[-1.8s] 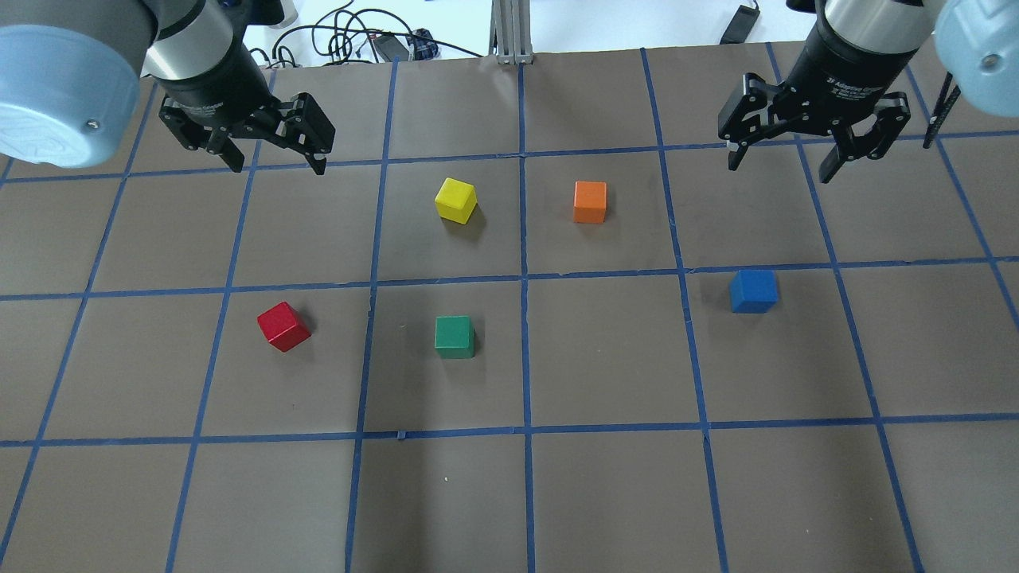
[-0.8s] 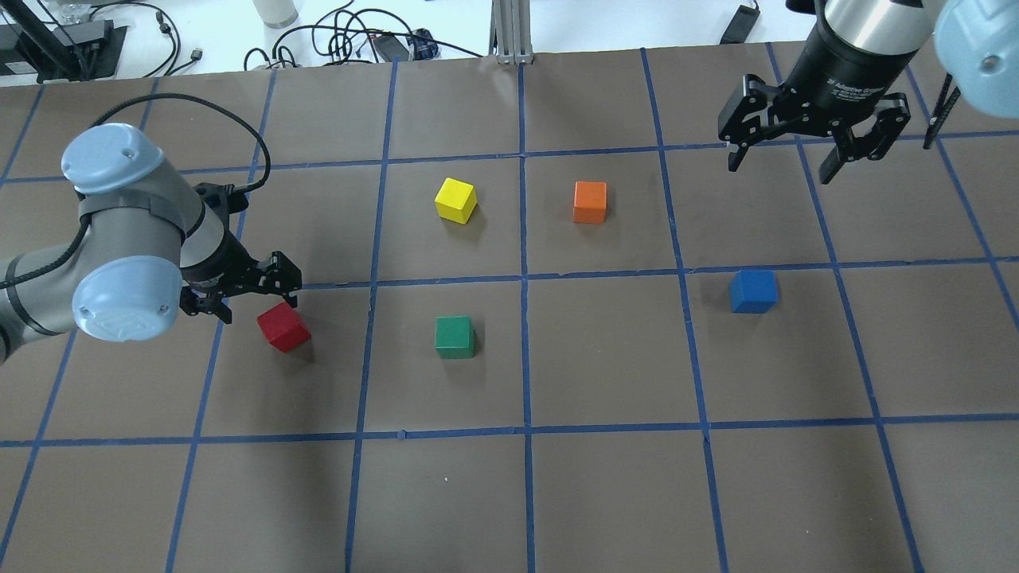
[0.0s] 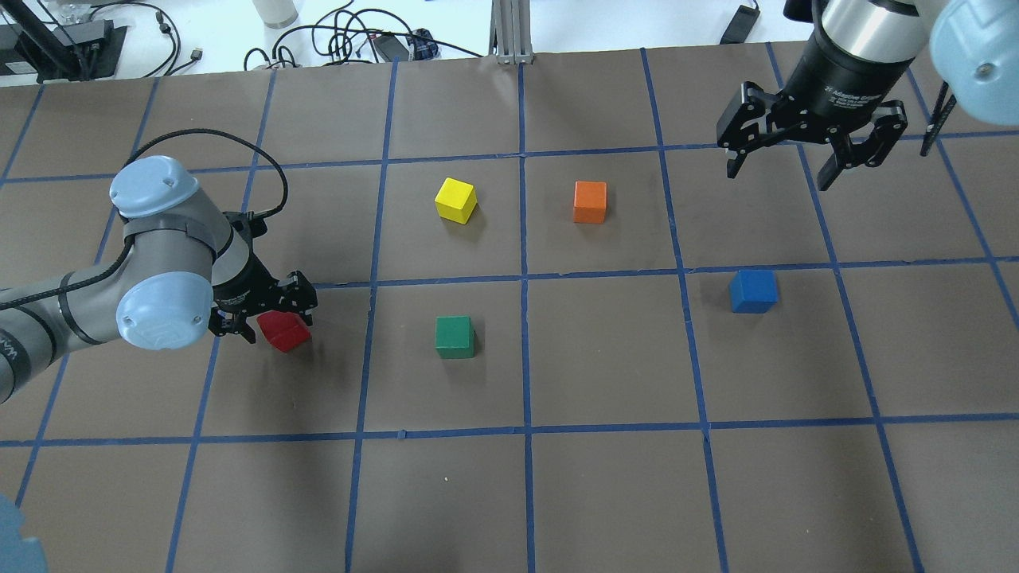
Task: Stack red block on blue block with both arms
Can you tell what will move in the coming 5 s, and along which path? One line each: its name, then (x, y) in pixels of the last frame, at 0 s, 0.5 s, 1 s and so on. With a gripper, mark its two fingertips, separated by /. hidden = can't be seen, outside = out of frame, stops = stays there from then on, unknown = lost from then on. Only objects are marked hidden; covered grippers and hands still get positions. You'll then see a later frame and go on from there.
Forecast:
red block: (283, 326) (321, 281) (369, 241) (486, 253) (535, 283) (544, 294) stops
robot's left gripper: (255, 338)/(308, 321) (264, 315)/(297, 306) (353, 247)/(387, 243) (478, 259)/(513, 254) (518, 293)/(552, 289) (519, 296)/(563, 292) (467, 246)/(529, 235) (344, 201)/(412, 182) (263, 211)/(337, 195) (249, 230)/(324, 215) (244, 231)/(319, 216)
robot's right gripper: (734, 172)/(817, 183) (734, 173)/(817, 185) (734, 172)/(817, 184) (734, 172)/(817, 184) (734, 172)/(817, 184) (734, 172)/(817, 184) (724, 175)/(807, 188) (628, 211)/(703, 222) (546, 266)/(608, 276) (513, 289)/(570, 298) (521, 290)/(573, 298)

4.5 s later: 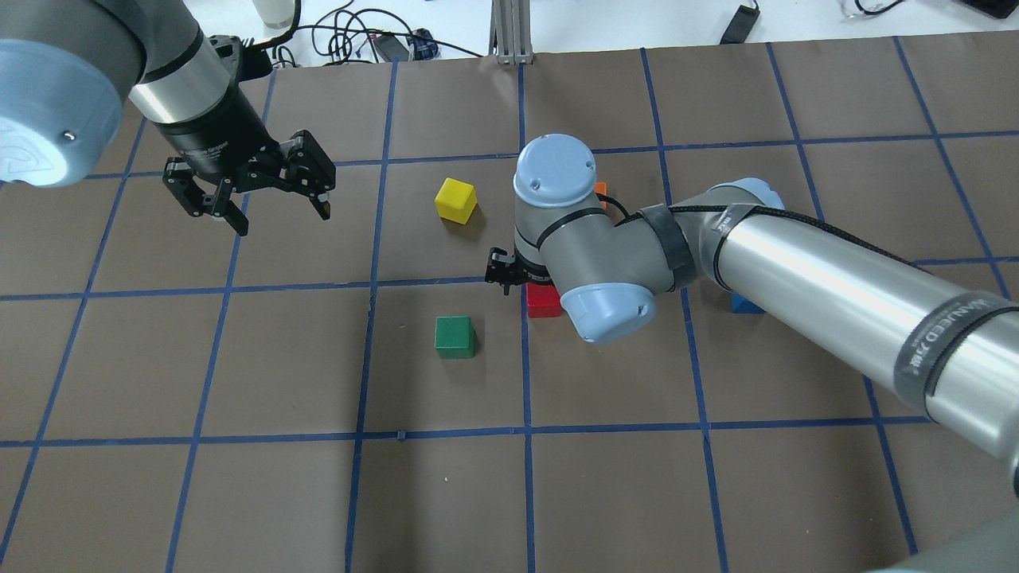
red block: (545, 294) (549, 294) (563, 290) (671, 259) (752, 251) (761, 247) (775, 245) (774, 256) (773, 265) (771, 272) (768, 277)
robot's right gripper: (513, 288)/(570, 298) (520, 290)/(574, 298) (545, 287)/(578, 291) (651, 256)/(690, 262) (734, 246)/(775, 253) (739, 243)/(779, 245) (756, 243)/(794, 243) (758, 252)/(796, 253) (756, 263)/(794, 264) (755, 270)/(792, 271) (751, 273)/(791, 274)

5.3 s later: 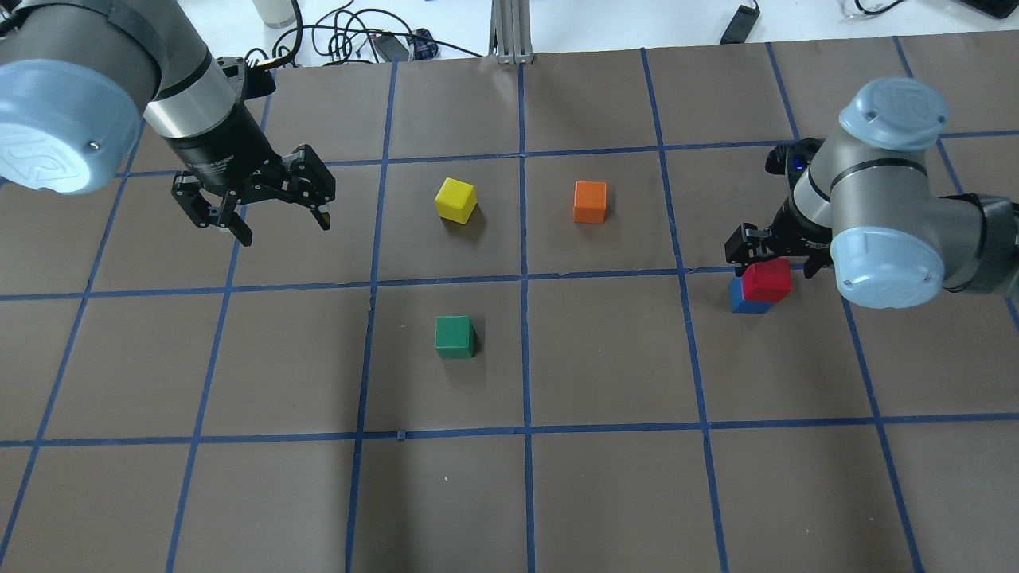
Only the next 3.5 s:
robot's left gripper: (253, 241)/(325, 226) (253, 239)/(324, 224) (247, 234)/(320, 219) (243, 233)/(317, 218) (226, 231)/(303, 219) (205, 226)/(284, 217) (232, 211)/(312, 206) (275, 210)/(355, 212)
robot's right gripper: (743, 268)/(804, 270) (744, 211)/(811, 210) (713, 168)/(789, 169) (703, 162)/(786, 165) (702, 165)/(785, 169) stops

